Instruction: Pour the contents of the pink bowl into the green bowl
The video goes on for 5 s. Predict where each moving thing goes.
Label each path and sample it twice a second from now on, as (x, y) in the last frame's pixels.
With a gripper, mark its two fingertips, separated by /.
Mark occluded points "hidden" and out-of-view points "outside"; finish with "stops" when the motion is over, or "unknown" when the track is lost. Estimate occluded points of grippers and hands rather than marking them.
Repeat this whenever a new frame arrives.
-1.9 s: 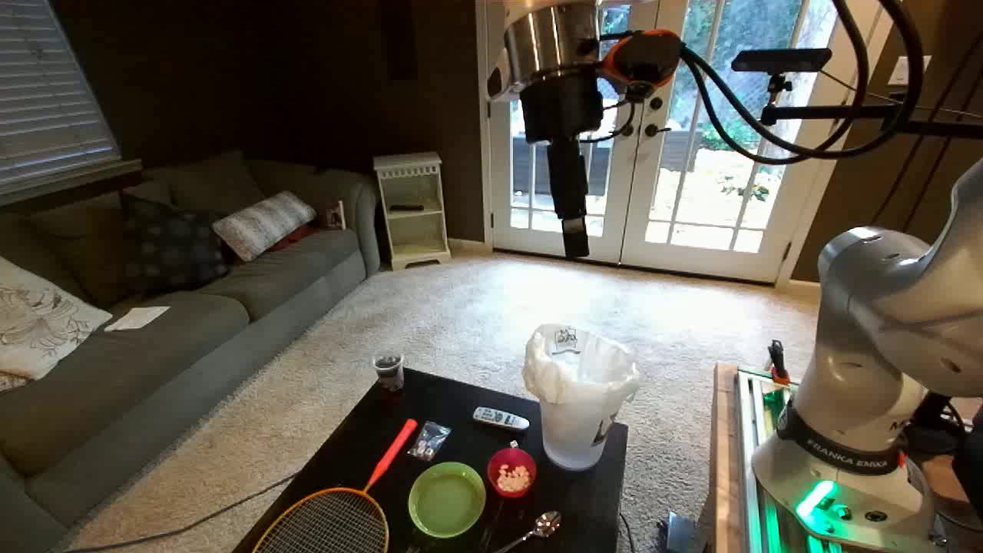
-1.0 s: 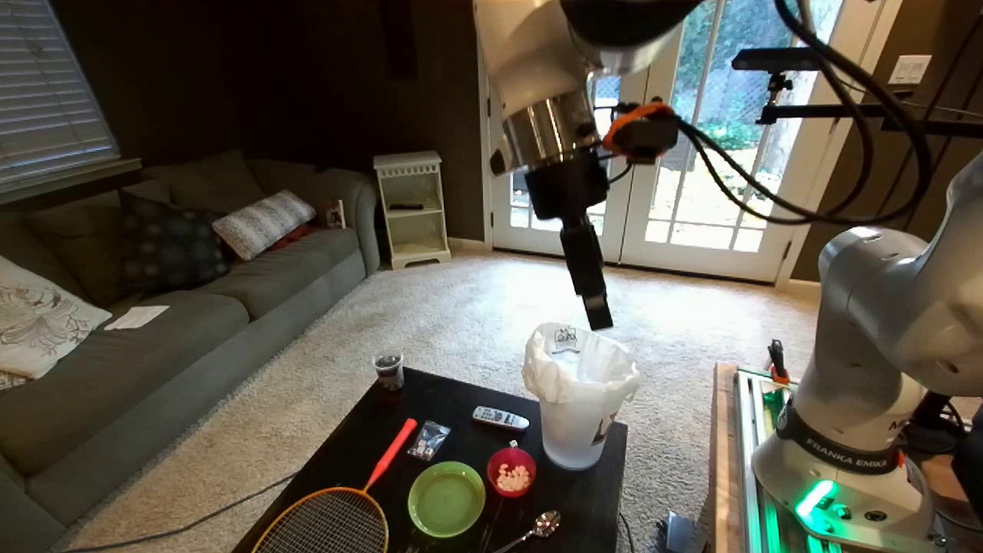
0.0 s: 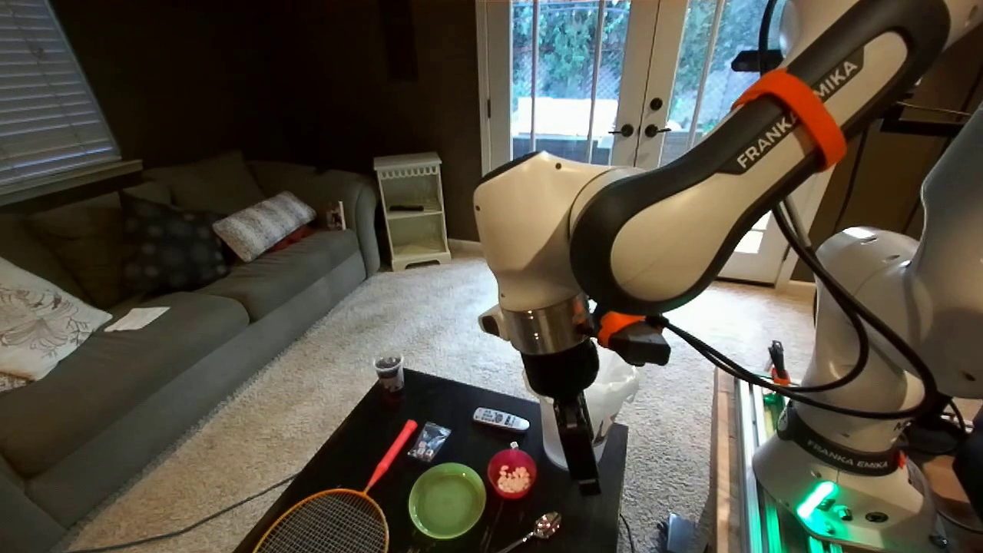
gripper: (578, 431)/(586, 484) (552, 460)/(555, 514) (539, 468)/(534, 516) (544, 476)/(534, 522) (527, 484)/(510, 522) (513, 484)/(494, 519) (505, 456)/(476, 478) (494, 455)/(460, 464) (496, 460)/(461, 468) (501, 469)/(466, 478) (501, 467)/(466, 472)

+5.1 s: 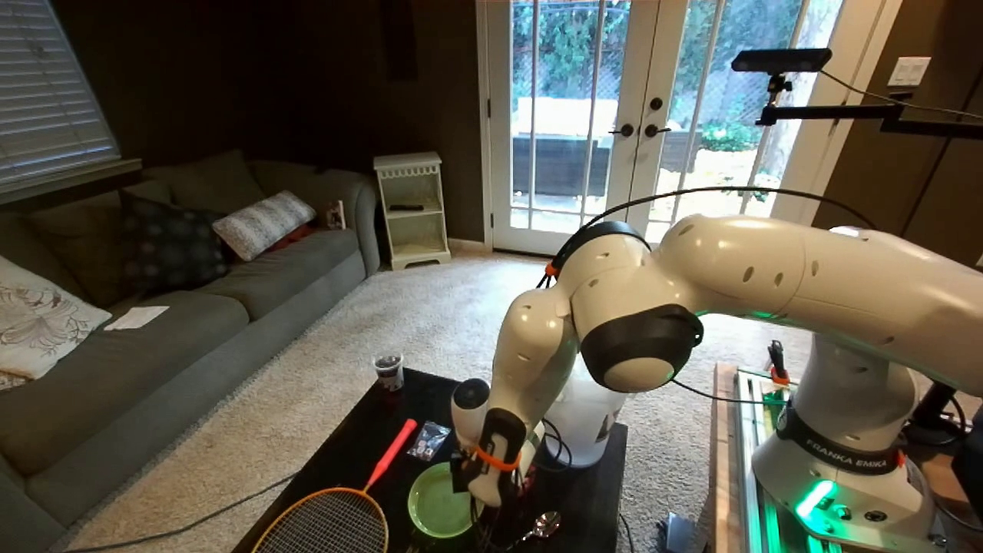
pink bowl: (511, 472) (511, 472) (511, 472) (511, 471) (508, 469) hidden hidden (445, 478) (443, 483) (443, 489) (436, 486)
gripper: (501, 467)/(466, 472) (501, 465)/(474, 467) (494, 466)/(485, 467) (491, 466)/(490, 466) (485, 471)/(484, 472) (475, 484)/(474, 484) (458, 485)/(457, 486) (431, 476)/(429, 476) (425, 467)/(423, 467) (430, 474)/(429, 473) (422, 469)/(421, 469)

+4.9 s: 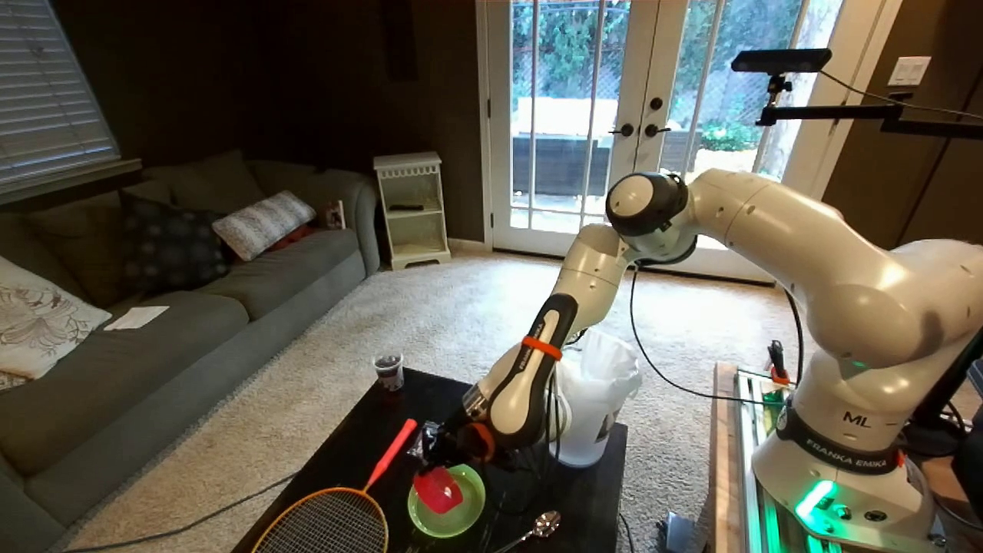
pink bowl: (438, 488) (425, 472) (425, 470) (421, 465) (417, 460) (414, 454) (412, 446) (416, 443) (420, 440) (419, 434) (417, 423)
gripper: (424, 472)/(423, 472) (416, 450)/(415, 449) (421, 448)/(421, 447) (423, 444)/(422, 443) (417, 442)/(416, 441) (412, 433)/(412, 432) (411, 426)/(410, 425) (416, 421)/(416, 420) (422, 418)/(422, 417) (423, 412)/(422, 410) (420, 394)/(419, 392)

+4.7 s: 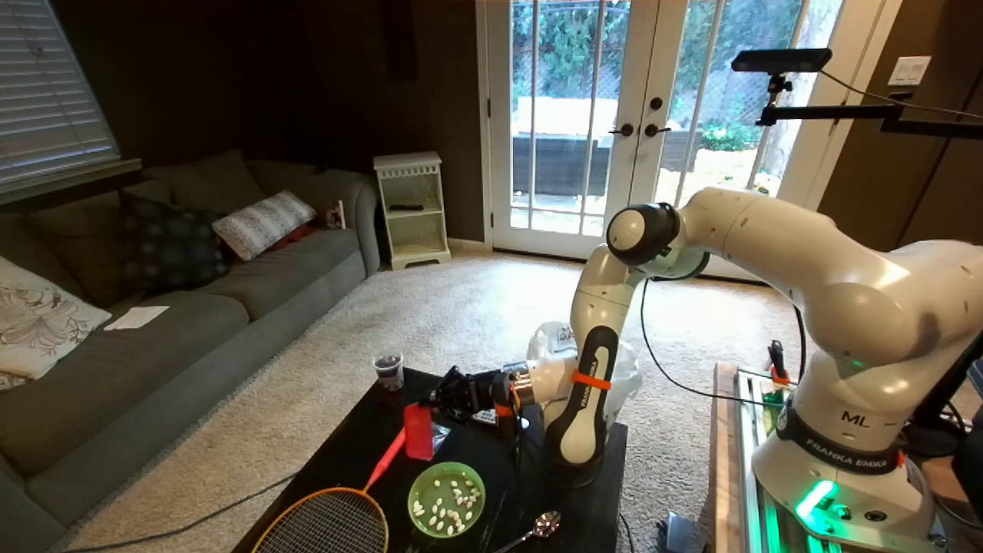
pink bowl: (418, 432) (416, 419) (415, 409) (418, 421) (425, 469) (431, 493) (440, 514) (466, 511) (495, 497) (507, 494) (510, 497)
gripper: (422, 407)/(421, 405) (419, 388)/(419, 387) (422, 383)/(422, 382) (422, 387)/(422, 386) (425, 449)/(425, 448) (416, 494)/(415, 493) (426, 506)/(425, 506) (448, 509)/(447, 510) (477, 501)/(476, 502) (490, 499)/(489, 500) (493, 502)/(492, 503)

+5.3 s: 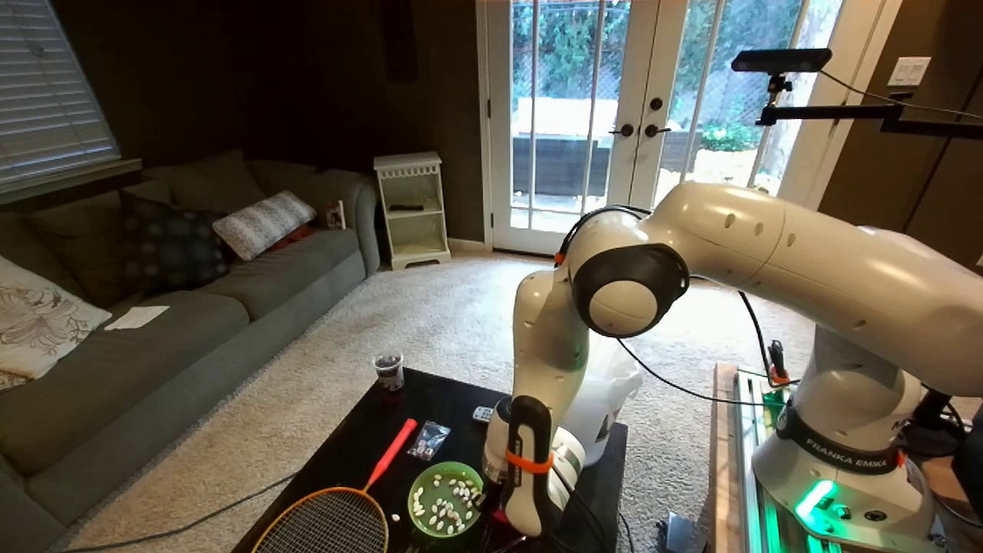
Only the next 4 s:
gripper: (493, 506)/(492, 506) (490, 507)/(489, 508) (499, 507)/(486, 519) (500, 495)/(473, 518) (477, 497)/(449, 525) (443, 509)/(420, 545) (421, 515)/outside (404, 507)/(394, 548) (402, 496)/(393, 536)

